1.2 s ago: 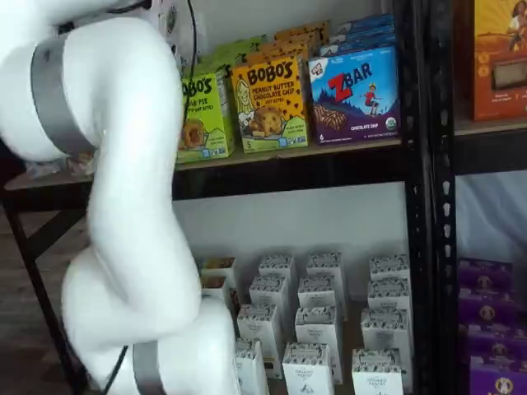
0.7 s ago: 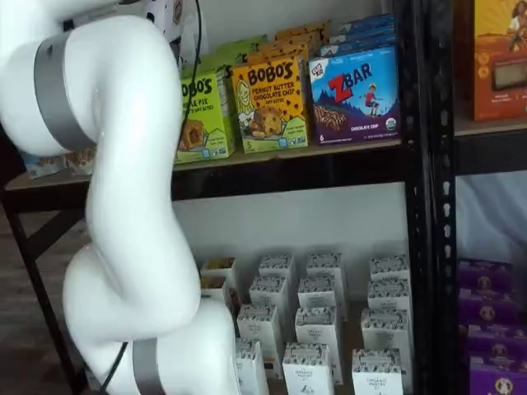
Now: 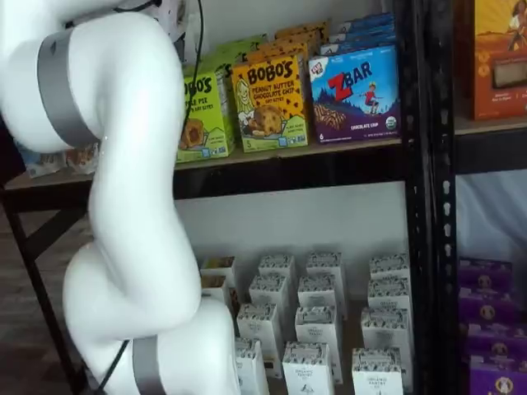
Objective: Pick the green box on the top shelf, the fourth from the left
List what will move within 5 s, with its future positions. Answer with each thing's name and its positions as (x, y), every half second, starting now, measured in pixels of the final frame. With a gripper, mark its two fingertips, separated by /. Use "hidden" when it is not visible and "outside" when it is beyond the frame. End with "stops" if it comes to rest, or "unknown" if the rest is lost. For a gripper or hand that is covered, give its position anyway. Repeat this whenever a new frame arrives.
robot gripper: (166, 89)/(185, 82) (179, 91)/(196, 85) (189, 94)/(206, 88) (190, 101)/(206, 95) (189, 108)/(205, 103) (188, 112)/(205, 107) (188, 113)/(204, 108) (189, 113)/(202, 108) stops

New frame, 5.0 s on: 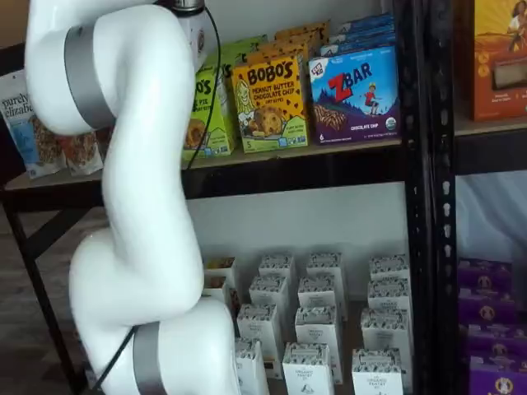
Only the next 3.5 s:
green Bobo's apple pie box: (200, 114) (200, 114) (198, 112) (195, 109) (191, 105) (193, 110) (197, 117) (203, 127)
robot gripper: (191, 111)/(198, 106) (190, 111)/(198, 106) (189, 109)/(196, 104) (185, 105)/(193, 100) (179, 100)/(188, 95) (183, 106)/(191, 101) (187, 112)/(195, 106) (194, 121)/(202, 115)

